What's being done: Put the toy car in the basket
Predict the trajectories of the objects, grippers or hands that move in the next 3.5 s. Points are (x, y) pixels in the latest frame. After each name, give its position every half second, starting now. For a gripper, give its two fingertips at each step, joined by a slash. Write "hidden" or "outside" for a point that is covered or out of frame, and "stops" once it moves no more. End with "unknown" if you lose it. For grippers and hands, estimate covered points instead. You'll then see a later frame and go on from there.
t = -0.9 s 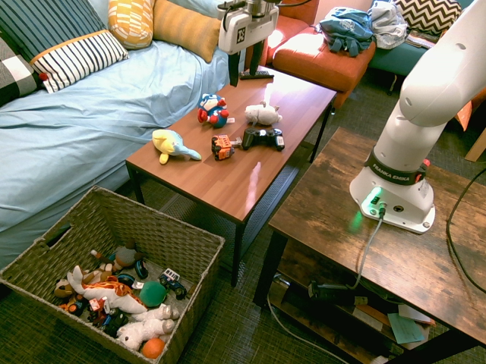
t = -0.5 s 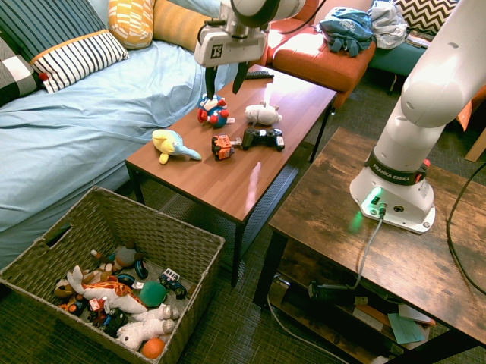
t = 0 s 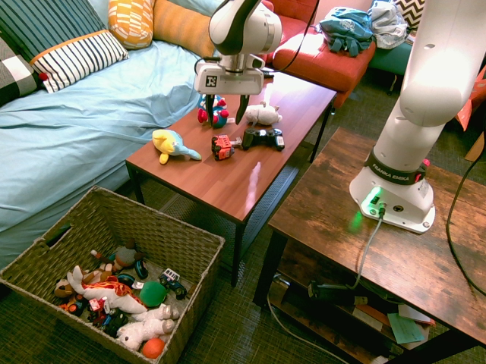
orange toy car: (222, 147) (222, 147) (222, 147) (222, 147) (222, 146) (177, 122) (122, 144) (89, 168)
robot gripper: (211, 127)/(237, 124) (213, 141)/(238, 139) (207, 147)/(232, 146) (212, 149)/(231, 147) (214, 149)/(230, 146) (168, 124)/(186, 122) (110, 148)/(131, 144) (77, 174)/(99, 168)

